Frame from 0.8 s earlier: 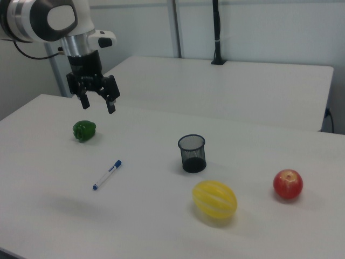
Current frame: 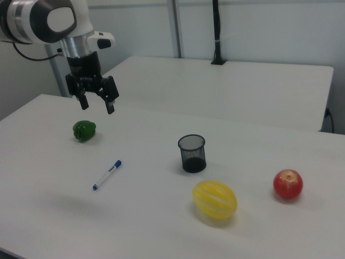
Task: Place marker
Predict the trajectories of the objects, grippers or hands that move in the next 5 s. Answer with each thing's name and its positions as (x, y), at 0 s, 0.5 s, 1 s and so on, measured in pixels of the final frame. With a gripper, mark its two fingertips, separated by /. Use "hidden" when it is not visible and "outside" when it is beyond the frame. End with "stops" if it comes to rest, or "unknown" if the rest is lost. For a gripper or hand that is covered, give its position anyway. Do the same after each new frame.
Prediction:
blue and white marker: (107, 175) (107, 175) (107, 175) (107, 175) (107, 175) (108, 175) (109, 176) (109, 174) (109, 171) (103, 142) (112, 127)
gripper: (112, 114)/(88, 111) (112, 121)/(89, 118) (120, 144)/(98, 141) (124, 160)/(104, 156) (125, 169)/(106, 165) (123, 174)/(111, 171) (121, 174)/(114, 172) (119, 173)/(115, 172) (118, 169)/(115, 168) (110, 137)/(107, 136) (116, 123)/(113, 122)

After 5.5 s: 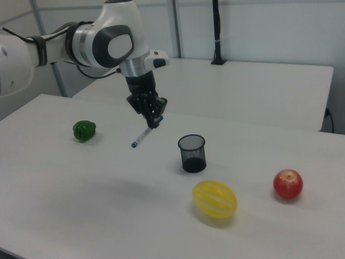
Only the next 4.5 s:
blue and white marker: (148, 132) (166, 125) (185, 119) (192, 126) (194, 140) (196, 148) stops
gripper: (156, 128)/(152, 128) (184, 105)/(180, 104) (196, 101)/(192, 100) (201, 118)/(197, 117) (201, 121)/(197, 121) (205, 123)/(192, 121) (203, 120)/(182, 117) (172, 106)/(150, 105) (128, 105)/(105, 104) (102, 107)/(77, 106)

